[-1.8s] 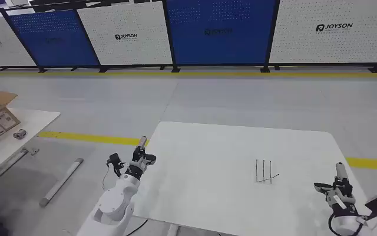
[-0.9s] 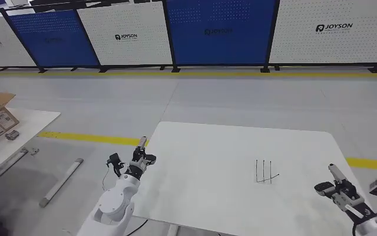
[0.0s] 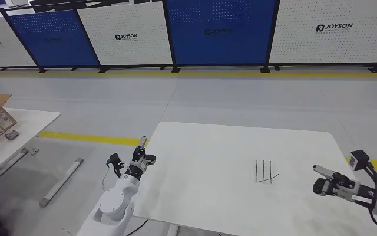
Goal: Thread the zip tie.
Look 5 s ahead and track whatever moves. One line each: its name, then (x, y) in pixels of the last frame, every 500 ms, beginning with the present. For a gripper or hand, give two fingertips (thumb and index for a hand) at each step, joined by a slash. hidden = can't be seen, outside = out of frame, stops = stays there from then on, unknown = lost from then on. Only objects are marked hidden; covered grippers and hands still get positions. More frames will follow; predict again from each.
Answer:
robot's right gripper: (315, 167)/(313, 185) (309, 167)/(311, 186) (283, 169)/(298, 185) (279, 169)/(295, 187) (270, 160)/(290, 179) (267, 164)/(289, 183) (270, 166)/(287, 181) (274, 173)/(281, 179) (274, 173)/(280, 178) (276, 173)/(276, 174) (277, 170)/(277, 170)

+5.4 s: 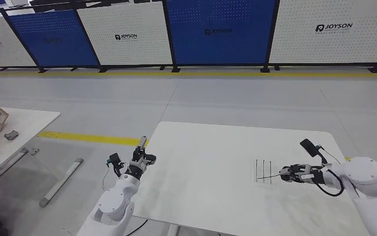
black zip tie: (270, 176) (262, 174) (254, 171) (248, 166) (240, 158) (237, 155) (232, 153) (230, 153) (228, 154) (227, 154) (224, 156)
robot's left gripper: (151, 155)/(144, 136) (151, 155)/(144, 136) (151, 155)/(144, 136) (151, 155)/(144, 136) (151, 155)/(144, 136) (151, 155)/(144, 136) (151, 155)/(144, 136) (151, 155)/(144, 136) (170, 155)/(166, 133) (179, 161)/(179, 137) (196, 176)/(196, 149)
robot's right gripper: (279, 172)/(279, 172) (276, 169)/(276, 170) (263, 168)/(263, 168) (261, 158)/(261, 158) (249, 156)/(249, 156) (241, 151)/(241, 150) (236, 154)/(236, 154) (233, 153)/(234, 153) (233, 153)/(234, 153) (233, 153)/(234, 153) (226, 156)/(226, 156)

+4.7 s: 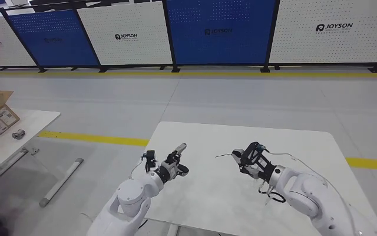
black zip tie: (227, 155) (222, 157) (218, 159) (215, 161) (214, 162) (214, 162) (214, 162) (214, 162) (212, 162) (210, 162) (207, 160)
robot's left gripper: (185, 167)/(185, 142) (198, 177)/(198, 149) (204, 178)/(201, 149) (208, 179)/(204, 149) (212, 174)/(205, 143) (212, 176)/(204, 145) (212, 164)/(210, 156) (212, 167)/(209, 153) (213, 161)/(212, 158) (212, 160)/(212, 160) (207, 157)/(207, 157)
robot's right gripper: (231, 154)/(231, 153) (225, 157)/(225, 156) (218, 160)/(218, 159) (216, 162)/(216, 161) (215, 163)/(215, 163) (215, 163)/(215, 163) (215, 163)/(215, 163) (215, 163)/(215, 163) (215, 163)/(215, 163) (214, 166)/(216, 161) (224, 178)/(245, 148)

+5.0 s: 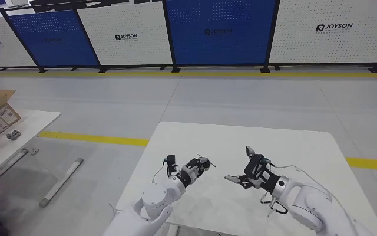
black zip tie: (207, 160) (205, 159) (207, 160) (209, 160) (211, 161) (213, 162) (213, 162) (214, 162) (214, 162) (215, 163) (218, 164)
robot's left gripper: (207, 157)/(207, 157) (206, 156)/(206, 155) (207, 157)/(207, 157) (209, 157)/(209, 157) (213, 158)/(213, 158) (213, 157)/(213, 157) (214, 157)/(214, 157) (214, 157)/(214, 157) (214, 158)/(215, 157) (216, 159)/(216, 159) (215, 162)/(217, 156)
robot's right gripper: (224, 178)/(245, 148) (224, 178)/(245, 149) (226, 170)/(240, 160) (225, 169)/(235, 166) (227, 166)/(230, 172) (223, 171)/(228, 174) (225, 170)/(229, 175) (222, 169)/(224, 172) stops

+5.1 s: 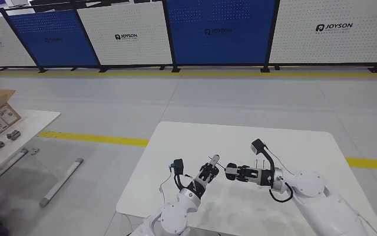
hand on the right: outside outside outside outside outside outside outside outside outside (366, 55)/(368, 60) (337, 55)/(338, 59)
robot's left gripper: (214, 164)/(218, 155) (211, 168)/(217, 153) (211, 168)/(216, 154) (213, 168)/(218, 154) (218, 163)/(220, 159) (220, 166)/(221, 164) (220, 168)/(222, 163) (221, 165)/(222, 165) (221, 165)/(221, 165) (216, 161)/(216, 161) (217, 160)/(217, 160)
robot's right gripper: (224, 170)/(224, 170) (225, 173)/(225, 173) (225, 173)/(225, 173) (225, 173)/(225, 173) (225, 173)/(225, 173) (225, 173)/(225, 173) (225, 173)/(225, 173) (225, 173)/(225, 173) (225, 171)/(225, 172) (240, 165)/(239, 174) (240, 165)/(239, 175)

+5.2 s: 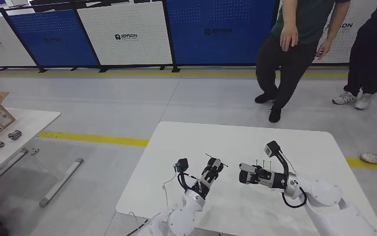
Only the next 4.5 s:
hand on the left: (297, 44)/(293, 47) (257, 48)/(254, 51) (217, 53)/(214, 56) (177, 58)/(175, 61) (183, 85)/(182, 89) (182, 81)/(182, 85) (172, 70)/(171, 76) (159, 73)/(155, 79) (126, 81)/(123, 86) (115, 61)/(118, 65)
hand on the right: (317, 55)/(319, 59) (292, 58)/(294, 62) (267, 62)/(270, 66) (242, 65)/(245, 69) (212, 63)/(214, 66) (194, 58)/(195, 61) (181, 56)/(182, 59) (174, 57)/(176, 60) (150, 57)/(153, 60) outside
robot's right gripper: (240, 165)/(239, 175) (245, 165)/(246, 174) (250, 166)/(263, 176) (257, 161)/(278, 169) (253, 166)/(280, 172) (252, 161)/(279, 169) (248, 161)/(276, 171) (248, 163)/(275, 171) (248, 160)/(276, 169) (251, 165)/(270, 171)

